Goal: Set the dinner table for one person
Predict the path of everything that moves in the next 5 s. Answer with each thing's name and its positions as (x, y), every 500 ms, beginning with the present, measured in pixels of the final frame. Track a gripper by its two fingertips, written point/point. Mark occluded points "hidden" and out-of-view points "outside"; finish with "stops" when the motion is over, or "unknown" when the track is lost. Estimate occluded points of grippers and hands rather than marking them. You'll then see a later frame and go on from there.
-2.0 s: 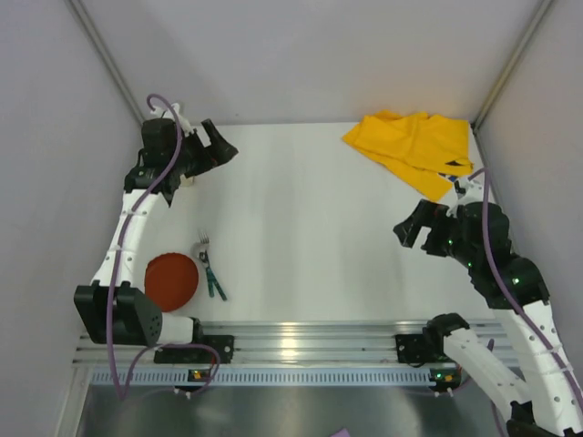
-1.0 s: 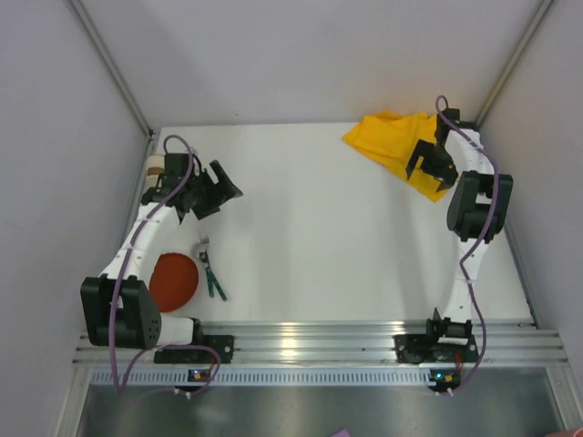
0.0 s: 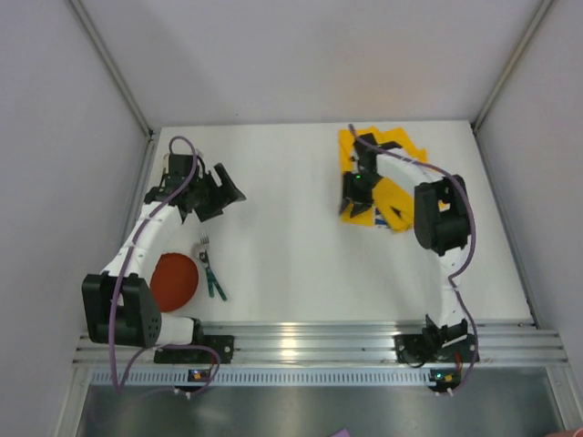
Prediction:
yellow cloth placemat: (385, 178) (351, 210) (351, 210) (352, 210) (352, 211) (346, 211) (343, 213) (330, 220) (332, 225) (333, 224) (333, 230)
cream and brown metal cup: (173, 168) (187, 168) (193, 168) (193, 169) (188, 169) (177, 169) (165, 169) (160, 170) (164, 169) (175, 169) hidden
robot's left gripper: (223, 211)/(244, 198) (243, 218)/(265, 207) (269, 196)/(289, 188) (301, 206)/(313, 202) (310, 216)/(310, 216) (304, 224)/(304, 224) (301, 224)/(301, 224) (251, 229)/(251, 229) (248, 242)/(248, 242) (238, 238)/(246, 233) (230, 202)/(246, 192)
robot's right gripper: (341, 214)/(351, 216) (330, 213)/(357, 220) (367, 243)/(396, 254) (396, 237)/(423, 253) (369, 226)/(387, 241) (371, 241)/(372, 242) (373, 241)/(373, 241) (404, 241)/(404, 242) (410, 263)/(410, 263) (415, 255)/(415, 255) (419, 209)/(442, 230)

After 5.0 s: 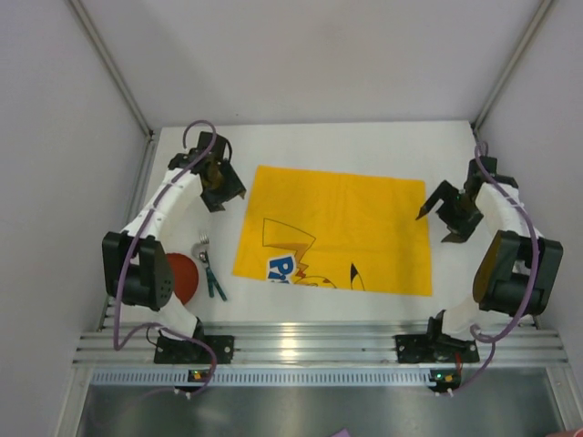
yellow cloth placemat: (333, 230) (331, 229) (320, 235) (320, 250) (320, 250) (320, 250) (324, 253) stops
cream and brown metal cup: hidden (190, 170) (186, 170) (177, 169) (169, 163) (228, 161) (322, 214) (349, 255) (355, 271) (352, 262) (351, 263)
robot's left gripper: (224, 208)/(241, 197) (224, 161)/(237, 152) (192, 146)/(205, 135) (170, 149)/(183, 137) (150, 165)/(161, 153) (195, 155)/(203, 145) (271, 153)/(279, 145) (259, 167)/(268, 159) (256, 170)/(265, 162) (259, 180)/(269, 173) (254, 189)/(265, 182)
robot's right gripper: (419, 219)/(443, 239) (374, 189)/(391, 204) (347, 186)/(362, 199) (358, 216)/(377, 231) (359, 209)/(380, 223) (360, 206)/(381, 220) (352, 170)/(372, 183) (349, 220)/(368, 236) (357, 242)/(379, 255) (359, 252)/(380, 265) (347, 245)/(364, 255)

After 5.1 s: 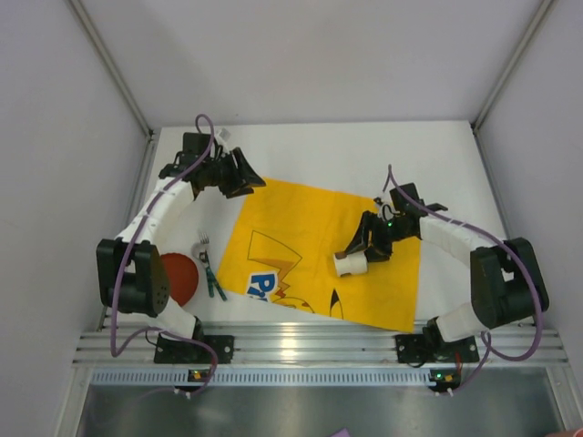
yellow cloth placemat: (324, 253) (324, 253) (324, 253) (324, 253) (324, 253) (324, 253) (324, 253) (325, 251) (327, 245) (329, 240) (329, 240)
cream and brown metal cup: (351, 263) (357, 226) (403, 211) (402, 213) (402, 214) (402, 214) (402, 214) (400, 210) (393, 198) (376, 181) (361, 177)
robot's left gripper: (254, 190)/(265, 183) (254, 194)/(265, 187) (252, 193)/(263, 186) (243, 197)/(255, 191) (239, 197)/(252, 191) (253, 200)/(265, 195) (258, 183)/(269, 179) (258, 193)/(258, 193) (236, 195)/(236, 195) (221, 191)/(221, 191) (185, 235)/(203, 227)
robot's right gripper: (345, 253)/(357, 260) (349, 228)/(350, 229) (389, 207)/(391, 207) (395, 212)/(397, 212) (375, 218)/(398, 222) (406, 216)/(435, 227) (417, 239)/(436, 250) (420, 239)/(421, 239) (415, 219)/(416, 219) (398, 198)/(424, 212) (422, 194)/(453, 210)

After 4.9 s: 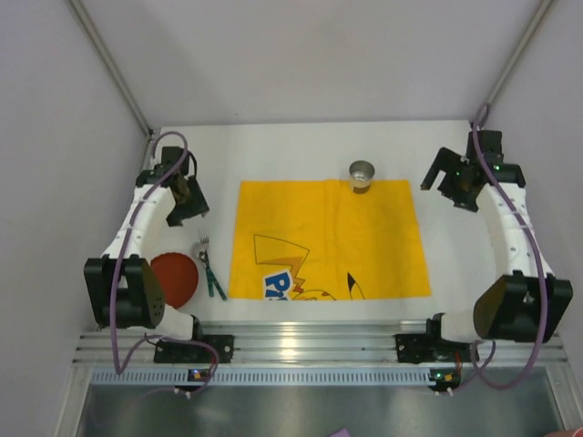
green-handled spoon: (210, 270) (210, 270) (210, 270) (210, 270) (210, 272) (235, 224) (328, 223) (368, 234) (373, 237) stops
robot's left gripper: (183, 224)/(202, 216) (207, 263)/(222, 257) (214, 272)/(226, 266) (210, 281)/(224, 273) (213, 285)/(217, 284) (230, 241)/(232, 240) (338, 227)/(340, 226) (370, 245)/(372, 245) (362, 244)/(383, 243) (228, 257)/(246, 247) (202, 261)/(218, 252)
robot's right gripper: (424, 188)/(455, 204) (403, 224)/(433, 238) (394, 183)/(423, 196) (391, 180)/(420, 193) (392, 184)/(422, 196) (394, 193)/(423, 208) (414, 201)/(445, 221) (422, 220)/(455, 239) (419, 224)/(454, 243) (407, 224)/(441, 239) (402, 223)/(434, 238)

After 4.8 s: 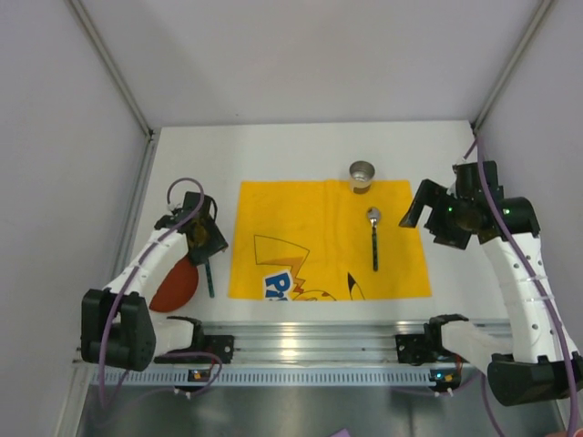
green-handled fork: (208, 263) (209, 262) (229, 231) (252, 217) (258, 234) (259, 237) (259, 237) (259, 237) (259, 237) hidden hidden
red round plate: (169, 282) (169, 282) (169, 282) (169, 282) (169, 282) (169, 282) (167, 281) (163, 257) (256, 218) (308, 223) (318, 231)
robot's left gripper: (205, 261)/(222, 251) (203, 264)/(213, 258) (204, 234)/(205, 234) (264, 221)/(265, 221) (237, 233)/(260, 233) (174, 247)/(198, 240) (181, 266)/(195, 262) (186, 265)/(186, 265) (278, 187)/(278, 187) (340, 231)/(340, 231) (342, 240)/(370, 241)
robot's right gripper: (402, 223)/(435, 238) (401, 224)/(434, 238) (399, 222)/(432, 237) (402, 222)/(436, 236) (403, 226)/(437, 240) (402, 231)/(435, 244) (402, 229)/(436, 242) (403, 230)/(437, 242) (404, 229)/(438, 242) (411, 239)/(446, 252) (413, 241)/(449, 254)

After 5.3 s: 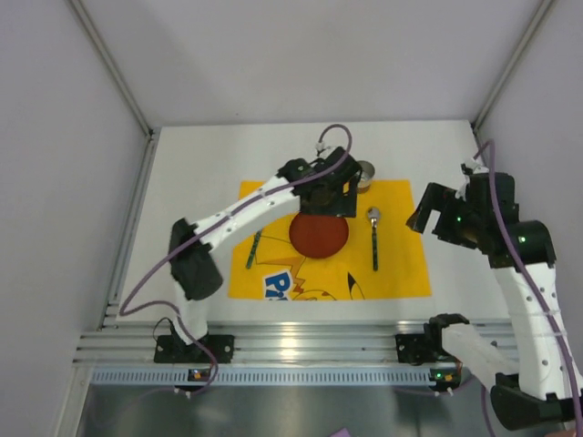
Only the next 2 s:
robot's left gripper: (317, 213)/(347, 215) (199, 227)/(230, 227) (193, 226)/(221, 225) (195, 216)/(223, 215) (196, 216)/(223, 215)
robot's right gripper: (409, 222)/(444, 232) (416, 226)/(443, 242) (412, 216)/(439, 233) (407, 214)/(433, 229) (403, 213)/(432, 225)

